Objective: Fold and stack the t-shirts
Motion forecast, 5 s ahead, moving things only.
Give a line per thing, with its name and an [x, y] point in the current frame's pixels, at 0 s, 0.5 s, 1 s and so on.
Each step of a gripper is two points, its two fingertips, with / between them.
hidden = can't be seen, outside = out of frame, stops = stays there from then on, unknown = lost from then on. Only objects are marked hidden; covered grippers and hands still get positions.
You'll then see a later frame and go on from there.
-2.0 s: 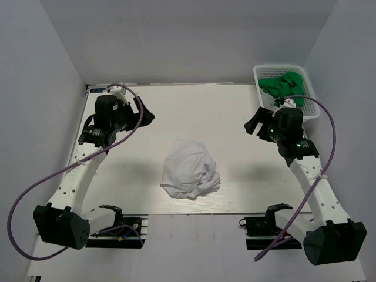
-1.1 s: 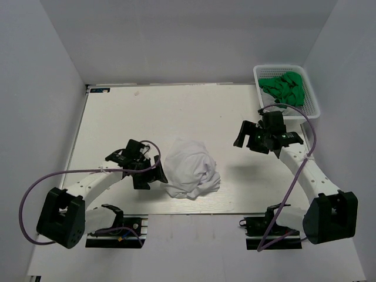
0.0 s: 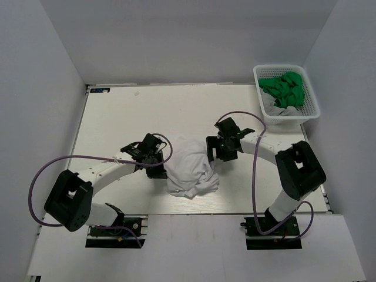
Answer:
white t-shirt: [190, 168] [199, 152] [216, 124] [208, 111] [202, 134] [192, 150] stops
robot's left gripper: [166, 177]/[166, 177] [165, 169]/[165, 169] [152, 105]/[152, 105] [136, 89]/[136, 89] [142, 91]/[142, 91] [136, 123]/[154, 117] [155, 155]/[174, 152] [172, 193]/[191, 194] [175, 192]/[193, 191] [184, 184]/[184, 184] [176, 186]/[176, 186]
robot's right gripper: [208, 161]/[223, 160] [213, 159]/[213, 159] [238, 105]/[238, 105] [258, 84]/[258, 84] [222, 105]/[222, 105] [202, 129]/[219, 127] [228, 154]/[247, 155] [233, 160]/[251, 166] [232, 160]/[249, 166] [226, 170]/[243, 172] [205, 180]/[220, 173]

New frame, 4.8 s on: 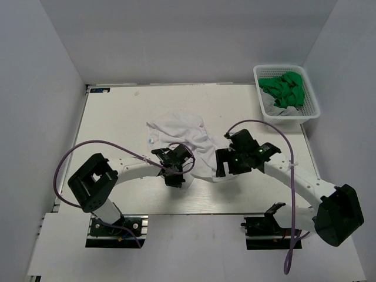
white t-shirt: [191, 150] [188, 150] [187, 150] [186, 151] [185, 151] [187, 152] [194, 147] [194, 126] [194, 137] [192, 149] [189, 135]
robot's left gripper: [180, 186]/[180, 186] [173, 187]/[173, 187] [172, 188]/[172, 188] [171, 188]/[171, 188] [170, 188]/[170, 188] [171, 169]/[171, 169] [135, 107]/[135, 107] [72, 101]/[72, 101] [95, 89]/[95, 89] [141, 105]/[141, 105] [143, 98]/[143, 98]
robot's right gripper: [217, 175]/[233, 172] [203, 182]/[215, 175] [199, 181]/[211, 174] [195, 182]/[210, 173] [193, 185]/[202, 179] [211, 161]/[211, 161] [258, 111]/[258, 111] [312, 95]/[312, 95] [306, 94]/[306, 94] [251, 111]/[251, 111] [240, 94]/[240, 94]

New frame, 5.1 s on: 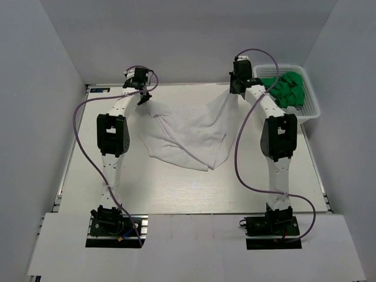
white t-shirt: [188, 132] [189, 132] [188, 133] [187, 133] [187, 133] [187, 133] [187, 132] [178, 113] [185, 102] [188, 139] [181, 159]
robot's left gripper: [143, 101]/[143, 101] [149, 108]/[149, 108] [146, 111]/[146, 111] [145, 111]/[145, 111] [144, 112]/[144, 112] [144, 112]/[144, 112] [144, 111]/[144, 111] [135, 78]/[135, 78] [103, 59]/[103, 59] [72, 79]/[72, 79] [127, 82]/[127, 82]
robot's right gripper: [235, 89]/[235, 89] [218, 101]/[233, 100] [211, 133]/[225, 135] [210, 136]/[223, 139] [211, 136]/[224, 140] [212, 133]/[218, 135] [219, 130]/[219, 130] [237, 100]/[237, 100] [270, 77]/[270, 77] [313, 91]/[313, 91] [256, 94]/[256, 94]

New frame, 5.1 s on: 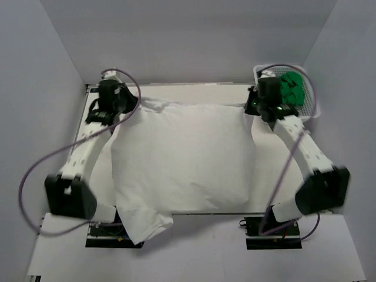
white t-shirt: [180, 161] [179, 166] [179, 166] [179, 164] [181, 141] [182, 133] stops
robot's left gripper: [137, 99]/[137, 99] [130, 115]/[146, 108] [129, 136]/[145, 128] [136, 134]/[151, 126] [143, 105]/[157, 98] [138, 100]/[152, 92] [124, 165]/[141, 154] [129, 192]/[145, 180] [138, 189]/[142, 185] [142, 185]/[142, 185] [142, 182]/[142, 182]
robot's right gripper: [246, 106]/[247, 106] [226, 116]/[242, 118] [220, 134]/[235, 136] [218, 128]/[234, 130] [221, 103]/[236, 106] [224, 93]/[240, 94] [234, 133]/[251, 136] [236, 145]/[252, 149] [238, 146]/[255, 151] [238, 159]/[255, 165] [239, 166]/[249, 169]

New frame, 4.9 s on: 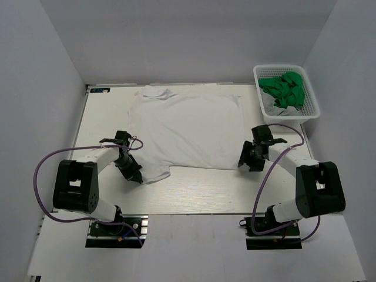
white t-shirt: [182, 133] [184, 134] [187, 135] [188, 128] [188, 123] [188, 121] [188, 121] [188, 120] [188, 120] [187, 124] [184, 134]
robot's left gripper: [142, 182]/[142, 182] [140, 181]/[140, 181] [144, 164]/[144, 164] [149, 132]/[149, 132] [148, 119]/[148, 119] [148, 108]/[148, 108] [152, 106]/[152, 106] [145, 101]/[157, 93] [148, 129]/[161, 120] [146, 139]/[158, 129] [138, 162]/[152, 151]
robot's right gripper: [239, 166]/[250, 170] [243, 171]/[243, 171] [242, 168]/[242, 168] [238, 148]/[238, 148] [241, 137]/[241, 137] [243, 135]/[243, 135] [246, 135]/[246, 136] [241, 123]/[253, 132] [227, 120]/[241, 128] [226, 124]/[239, 131] [223, 143]/[237, 149]

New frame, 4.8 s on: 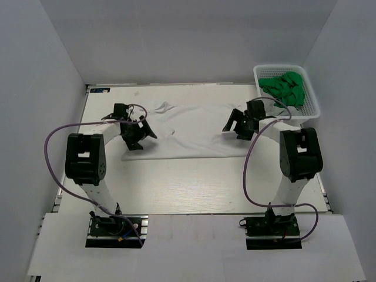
white t-shirt: [184, 131] [183, 139] [182, 147] stops
robot's left gripper: [143, 148]/[156, 138] [132, 165]/[147, 153] [133, 122]/[147, 112] [139, 124]/[152, 115] [143, 122]/[152, 116] [146, 119]/[147, 119] [146, 113]/[146, 113] stops
robot's right gripper: [224, 131]/[237, 137] [224, 156]/[239, 161] [219, 132]/[234, 136] [220, 127]/[235, 132] [222, 129]/[237, 134] [223, 130]/[238, 135] [228, 129]/[244, 134] [233, 118]/[248, 125] [230, 117]/[245, 122] [235, 120]/[245, 125] [240, 125]/[240, 125]

